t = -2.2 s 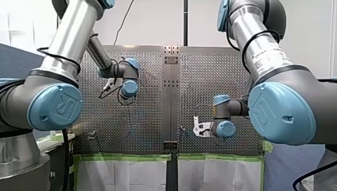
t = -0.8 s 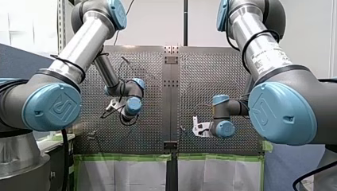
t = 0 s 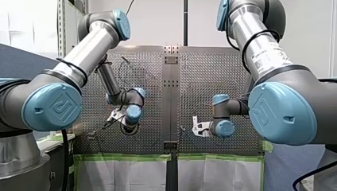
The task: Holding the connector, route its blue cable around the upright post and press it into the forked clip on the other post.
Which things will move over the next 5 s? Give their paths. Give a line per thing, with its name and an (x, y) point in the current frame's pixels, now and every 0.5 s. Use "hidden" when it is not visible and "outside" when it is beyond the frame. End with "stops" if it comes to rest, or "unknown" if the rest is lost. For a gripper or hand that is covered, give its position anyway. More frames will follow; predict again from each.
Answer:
robot's left gripper: (130, 129) (134, 140) (140, 141) (145, 143) (154, 142) (165, 139) (167, 136) (168, 136) (169, 134) (168, 133) (165, 132)
robot's right gripper: (206, 128) (206, 128) (206, 128) (206, 127) (205, 127) (203, 127) (200, 126) stops

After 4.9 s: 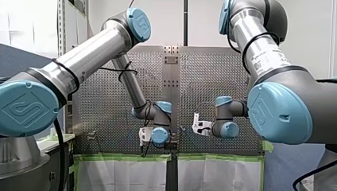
robot's left gripper: (165, 132) (166, 132) (169, 131) (173, 136) (173, 134) (175, 137) (175, 136) (175, 133) (174, 136) (175, 133) (174, 131)
robot's right gripper: (200, 128) (200, 128) (205, 128) (210, 133) (212, 134) (214, 132) (215, 131) (215, 130) (215, 129) (217, 129) (219, 127)

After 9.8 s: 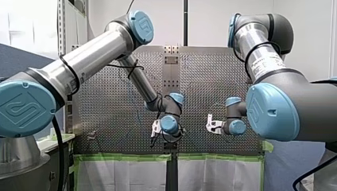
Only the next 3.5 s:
robot's left gripper: (178, 132) (179, 125) (179, 114) (176, 104) (168, 99) (157, 93) (150, 96) (142, 113)

